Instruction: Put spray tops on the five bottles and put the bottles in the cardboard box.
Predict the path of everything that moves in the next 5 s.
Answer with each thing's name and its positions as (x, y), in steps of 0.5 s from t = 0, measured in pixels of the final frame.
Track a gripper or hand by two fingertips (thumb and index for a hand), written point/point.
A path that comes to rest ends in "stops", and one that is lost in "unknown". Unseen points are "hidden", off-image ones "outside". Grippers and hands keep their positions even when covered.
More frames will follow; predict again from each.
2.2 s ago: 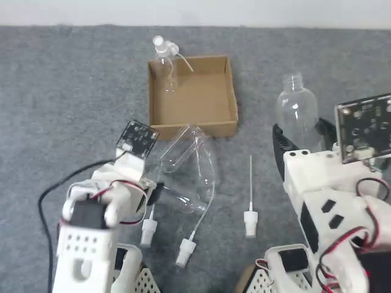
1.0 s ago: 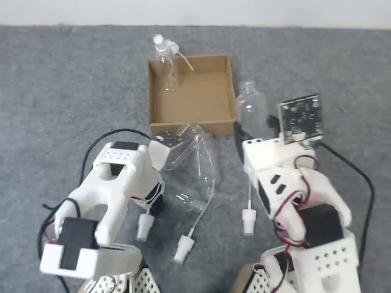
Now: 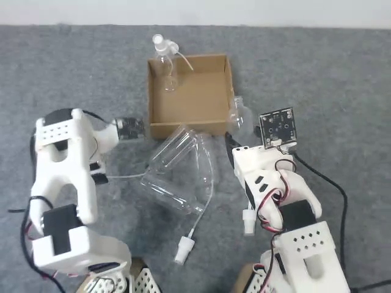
clear plastic bottle: (243, 124) (243, 125) (243, 125) (243, 125) (237, 130) (220, 143) (200, 151) (188, 149) (182, 150) (178, 151) (178, 150)
white spray top with tube: (101, 177) (99, 177) (98, 177) (98, 178) (97, 187) (92, 195) (73, 164) (81, 126) (90, 106) (99, 93) (110, 93)
clear plastic bottle: (172, 193) (172, 193) (172, 193) (171, 195) (170, 202) (169, 213) stops
left gripper: (93, 170)/(98, 183) (80, 168)/(90, 170) (67, 166)/(82, 158) (75, 184)/(89, 172) (76, 188)/(86, 178) (71, 187)/(79, 179) (44, 149)/(52, 141) (51, 109)/(59, 100) (62, 91)/(71, 82) (74, 81)/(82, 73) (91, 82)/(99, 73)
right gripper: (227, 132)/(257, 126) (227, 133)/(256, 127) (227, 134)/(256, 128) (227, 134)/(256, 128) (221, 138)/(251, 131) (206, 151)/(235, 141) (185, 162)/(214, 147) (175, 159)/(202, 141) (170, 160)/(194, 141) (165, 162)/(189, 142) (164, 161)/(188, 140)

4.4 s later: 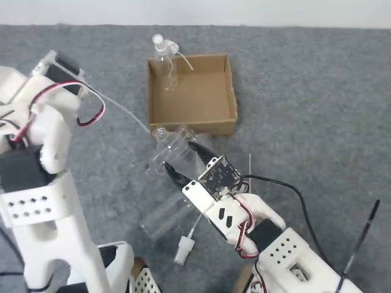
clear plastic bottle: (178, 151) (178, 150) (177, 149) (177, 149) (178, 151) (178, 153) (179, 154) (180, 153) (179, 158) (176, 167) (179, 169)
white spray top with tube: (97, 93) (108, 93) (119, 93) (148, 119) (160, 136) (161, 138) (162, 139) (162, 136) (159, 137) (157, 150) (166, 156)
left gripper: (71, 81)/(79, 73) (87, 81)/(95, 73) (104, 82)/(112, 74) (137, 108)/(147, 99) (150, 126)/(160, 118) (139, 126)/(156, 117) (123, 119)/(152, 110) (95, 118)/(125, 103) (81, 120)/(104, 99) (109, 120)/(135, 103) (124, 123)/(153, 110)
right gripper: (165, 162)/(189, 142) (164, 161)/(188, 141) (164, 160)/(187, 139) (164, 160)/(187, 139) (164, 162)/(187, 140) (165, 164)/(187, 143) (165, 165)/(188, 144) (165, 162)/(189, 140) (161, 163)/(186, 139) (159, 174)/(183, 148) (162, 175)/(186, 150)

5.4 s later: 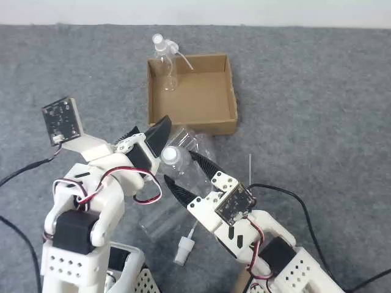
clear plastic bottle: (181, 170) (184, 166) (187, 162) (191, 157) (199, 148) (186, 123) (162, 100) (158, 87) (164, 85) (166, 87) (169, 88)
white spray top with tube: (174, 161) (181, 161) (189, 162) (196, 160) (205, 150) (190, 120) (159, 89) (155, 72) (162, 69) (164, 70) (167, 71)
left gripper: (137, 126)/(168, 115) (139, 131)/(171, 122) (142, 135)/(175, 128) (137, 137)/(169, 131) (100, 133)/(127, 119) (82, 140)/(100, 125) (79, 145)/(90, 131) stops
right gripper: (164, 175)/(189, 151) (167, 173)/(192, 149) (169, 170)/(195, 147) (173, 166)/(200, 144) (183, 156)/(213, 135) (170, 131)/(201, 110) (148, 105)/(176, 87) (144, 89)/(172, 75) (151, 87)/(177, 76) (152, 89)/(179, 78) (155, 94)/(184, 82)

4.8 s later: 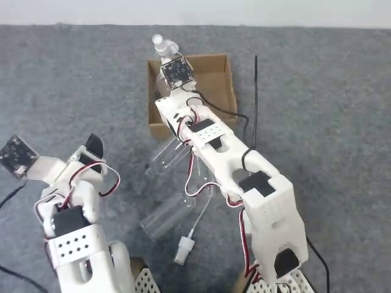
left gripper: (81, 147)/(92, 133) (81, 147)/(92, 133) (81, 147)/(92, 133) (81, 146)/(92, 132) (80, 145)/(91, 130) (79, 144)/(90, 129) (79, 144)/(90, 129) (79, 144)/(90, 129) (83, 143)/(96, 127) (89, 143)/(104, 127) (103, 145)/(115, 135)
right gripper: (154, 91)/(183, 79) (157, 97)/(185, 85) (161, 104)/(188, 92) (177, 122)/(204, 111) (194, 141)/(220, 130) (211, 160)/(235, 149) (228, 190)/(257, 178) (237, 201)/(270, 188) (248, 184)/(282, 177) (253, 174)/(286, 169) (252, 175)/(285, 170)

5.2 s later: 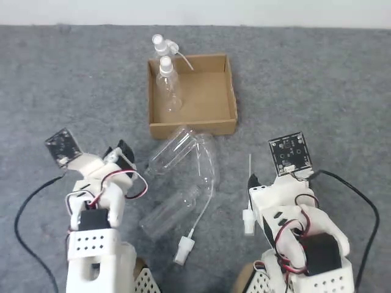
clear plastic bottle: (169, 213) (169, 213) (169, 213) (169, 213) (169, 213) (169, 213) (168, 213) (166, 212) (164, 210) (161, 207) (159, 206)
clear plastic bottle: (172, 151) (172, 151) (172, 151) (172, 151) (172, 151) (172, 151) (173, 151) (173, 151) (174, 151) (176, 153) (180, 155)
clear plastic bottle: (207, 165) (207, 165) (207, 165) (207, 165) (207, 165) (207, 165) (207, 165) (207, 164) (206, 164) (215, 165) (231, 167)
white spray top with tube: (176, 52) (176, 52) (176, 52) (176, 52) (176, 52) (176, 52) hidden hidden (218, 215) (209, 226) (199, 234)
white spray top with tube: (250, 203) (250, 203) (250, 203) (250, 203) (250, 203) (250, 203) (252, 204) (257, 205) (262, 207) (273, 214) (279, 218)
left gripper: (111, 146)/(122, 140) (109, 145)/(114, 142) (111, 156)/(116, 154) (107, 163)/(112, 161) (114, 162)/(119, 160) (118, 161)/(123, 159) stops
right gripper: (252, 174)/(285, 169) (253, 178)/(279, 172) (256, 187)/(271, 182) (259, 188)/(269, 186) (259, 186)/(270, 186) (259, 188)/(269, 187) (258, 190)/(268, 187) (258, 188)/(268, 186) (258, 186)/(268, 184) stops
human hand: outside outside outside outside outside outside (199, 78)/(211, 60) (170, 98)/(189, 74) (142, 118)/(168, 89) (105, 118)/(136, 89) outside

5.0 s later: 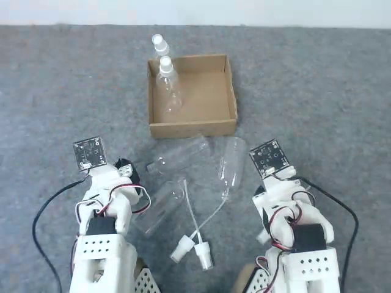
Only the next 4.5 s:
clear plastic bottle: (231, 167) (231, 167) (231, 167) (231, 167) (231, 167) (231, 167) (250, 166) (269, 163) (273, 165) (272, 170)
right gripper: (260, 186)/(269, 183) (268, 193)/(278, 187) (268, 164)/(282, 155) (235, 154)/(252, 147) (226, 150)/(247, 147) (223, 153)/(245, 153) (249, 147)/(268, 156) (278, 143)/(291, 160) (287, 149)/(294, 172) (290, 145)/(296, 169)

